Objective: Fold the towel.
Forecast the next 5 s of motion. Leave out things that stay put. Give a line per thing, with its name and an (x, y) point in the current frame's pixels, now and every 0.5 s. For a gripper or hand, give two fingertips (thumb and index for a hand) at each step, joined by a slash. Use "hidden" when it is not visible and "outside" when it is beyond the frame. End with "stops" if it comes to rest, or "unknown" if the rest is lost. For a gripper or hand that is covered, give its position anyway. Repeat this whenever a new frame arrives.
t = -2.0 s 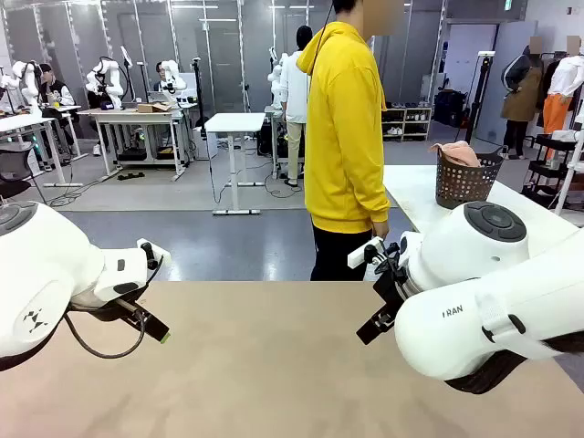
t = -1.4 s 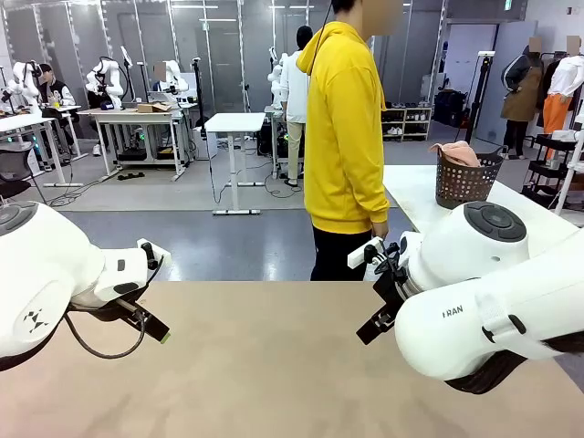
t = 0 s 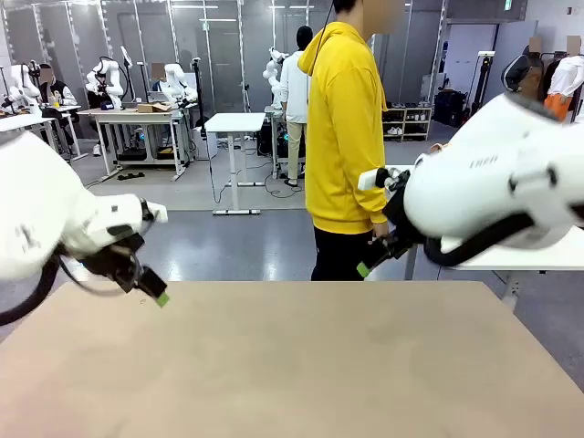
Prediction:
black perforated basket: hidden (467, 179) (467, 179) (467, 179) (467, 179) (467, 179) (461, 177) (447, 172) (432, 168) (389, 194) (367, 226)
pink towel: (461, 170) (461, 170) (461, 170) (461, 170) (461, 170) (461, 170) (454, 168) (438, 163) (422, 159) (383, 184) (364, 214)
hand on the left: (382, 240)/(371, 243) (382, 241)/(370, 243) (383, 241)/(370, 243) (384, 241)/(371, 243) (406, 219)/(399, 224) (442, 182)/(446, 191) (453, 160)/(464, 173) (426, 160)/(439, 175) (399, 161)/(414, 177) (348, 175)/(356, 195) (331, 199)/(332, 219)
hand on the right: outside outside outside outside outside outside outside outside (391, 147)/(401, 149) (367, 158)/(378, 162) (358, 174)/(369, 180)
robot's left gripper: (164, 303)/(134, 289) (120, 234)/(104, 249) outside outside outside stops
robot's right gripper: (393, 259)/(363, 272) (415, 242)/(393, 231) (514, 255)/(510, 222) outside outside outside stops

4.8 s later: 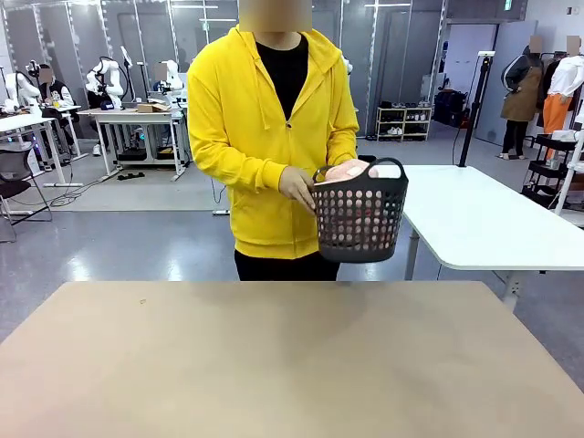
black perforated basket: (360, 214) (378, 243) (397, 271) (404, 279) (434, 279) (443, 279) stops
pink towel: (356, 203) (377, 229) (397, 255) (406, 235) (304, 173) (262, 241) (255, 286) (258, 294) (261, 298) (264, 286) (265, 285)
hand on the left: (315, 185)/(316, 207) (356, 218)/(356, 236) (398, 252)/(397, 265) (400, 200)/(403, 213) (251, 99)/(261, 111) (242, 164)/(244, 181) (255, 218)/(244, 240) (253, 237)/(230, 261) (252, 249)/(224, 273) (255, 235)/(251, 252) (218, 238)/(224, 253)
hand on the right: (349, 166)/(360, 172) (373, 186)/(384, 192) (398, 205)/(408, 212) outside (422, 219)/(442, 226) (439, 220)/(463, 228) (413, 212)/(432, 222) (357, 196)/(362, 210) (318, 184)/(311, 199) (345, 182)/(335, 197) (358, 203)/(352, 218)

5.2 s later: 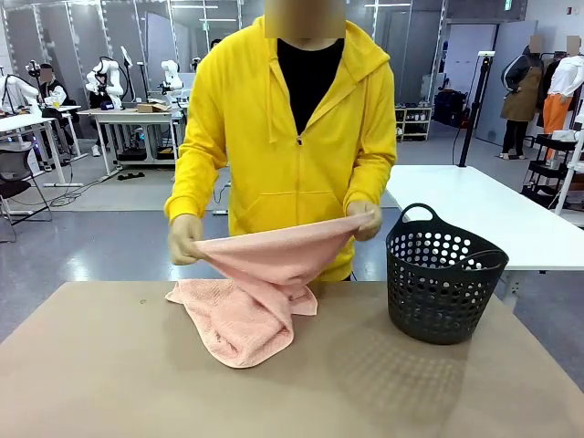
pink towel: (265, 286) (269, 301) (259, 288) (260, 295) (251, 266) (242, 270) (248, 272) (256, 271) stops
hand on the left: (200, 242)/(207, 256) (206, 256)/(193, 294) (259, 306)/(263, 348) (248, 282)/(248, 297) (159, 207)/(168, 219) (127, 193)/(131, 210) (133, 193)/(136, 210) (144, 188)/(148, 205) (148, 185)/(151, 201) stops
hand on the right: (361, 214)/(358, 229) (307, 189)/(296, 202) (269, 184)/(261, 192) (325, 200)/(320, 210) (360, 195)/(354, 214) (361, 207)/(354, 226) (371, 205)/(364, 221) (386, 199)/(378, 214) (392, 196)/(384, 212) (393, 194)/(387, 210) (393, 193)/(389, 208)
robot's right gripper: outside outside outside outside outside outside outside outside outside (558, 160)/(571, 182) (560, 155)/(574, 178)

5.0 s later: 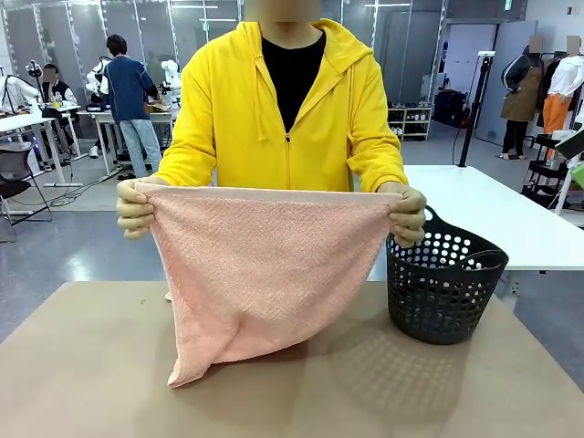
hand on the left: (144, 183)/(147, 199) (142, 181)/(145, 197) (141, 179)/(144, 196) (141, 178)/(143, 193) (141, 178)/(143, 192) (141, 178)/(143, 192) (141, 179)/(144, 192) (141, 182)/(143, 193) (148, 209)/(147, 219) (168, 272)/(162, 279) (178, 285)/(170, 295)
hand on the right: (393, 193)/(389, 208) (392, 187)/(389, 203) (391, 183)/(389, 199) (392, 180)/(390, 195) (392, 180)/(391, 194) (392, 180)/(391, 194) (392, 181)/(390, 195) (393, 184)/(392, 196) (382, 208)/(379, 221) (349, 267)/(339, 279) (329, 286)/(318, 297)
robot's left gripper: outside (18, 181)/(38, 143) (98, 163)/(121, 126) (130, 171)/(150, 134) (155, 199)/(173, 162) (161, 227)/(177, 195) (168, 228)/(178, 206) (175, 219)/(176, 216) stops
robot's right gripper: (560, 155)/(574, 178) (466, 142)/(491, 169) (426, 120)/(452, 149) (383, 134)/(400, 164) (367, 167)/(381, 197) (358, 200)/(370, 231) (357, 212)/(366, 235) (358, 220)/(361, 227) stops

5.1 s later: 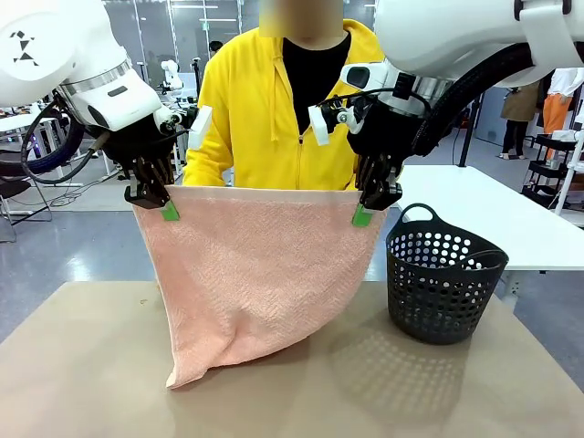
pink towel: (255, 271) (258, 272) (264, 273) (270, 275) (270, 254) (268, 226) (266, 244) (265, 257) (266, 261) stops
hand on the left: (180, 286)/(172, 296) (210, 235)/(208, 251) (214, 208)/(208, 220) (217, 181)/(208, 190) (191, 148)/(198, 169) (179, 109)/(187, 130) (155, 145)/(161, 162) (140, 170)/(144, 184) (139, 176)/(144, 189) stops
hand on the right: (326, 287)/(315, 298) (362, 254)/(352, 268) (361, 229)/(350, 243) (360, 204)/(349, 217) (345, 145)/(337, 155) (356, 94)/(349, 109) (373, 137)/(368, 153) (385, 172)/(385, 187) (387, 184)/(389, 199) (387, 184)/(383, 199) (389, 184)/(384, 198)

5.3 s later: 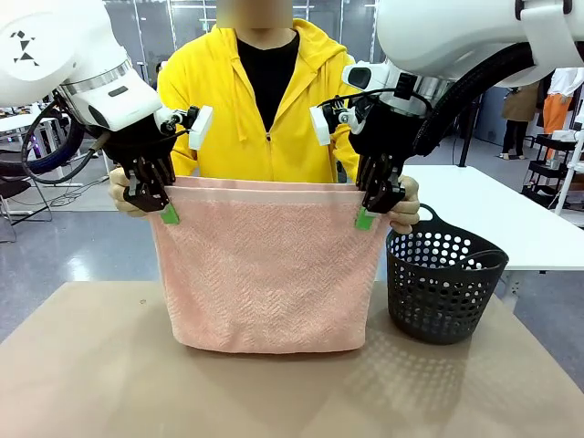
pink towel: (267, 262) (267, 260) (265, 259) (264, 258) (263, 257) (263, 255) (262, 252) (262, 250) (261, 253) stops
hand on the left: (142, 176)/(149, 190) (144, 172)/(150, 185) (142, 171)/(148, 180) (140, 169)/(142, 179) (140, 167)/(137, 177) (140, 164)/(137, 173) (139, 160)/(138, 168) (139, 158)/(138, 166) (139, 161)/(139, 168) (135, 163)/(134, 172) (132, 164)/(130, 174)
hand on the right: (390, 183)/(384, 197) (390, 180)/(383, 191) (385, 174)/(380, 184) (382, 171)/(383, 181) (380, 168)/(386, 179) (379, 165)/(385, 176) (378, 162)/(383, 171) (378, 160)/(383, 168) (379, 163)/(383, 170) stops
robot's left gripper: (167, 229)/(180, 202) (167, 223)/(181, 193) (150, 177)/(152, 148) (110, 127)/(92, 103) (116, 137)/(108, 107) (149, 167)/(163, 135) (171, 202)/(185, 176) (178, 209)/(182, 201) (178, 208)/(179, 207) stops
robot's right gripper: (357, 214)/(364, 232) (361, 205)/(369, 227) (382, 142)/(383, 167) (438, 103)/(418, 120) (421, 105)/(408, 129) (360, 140)/(366, 165) (347, 167)/(354, 190) (342, 198)/(344, 205) (350, 201)/(350, 202) stops

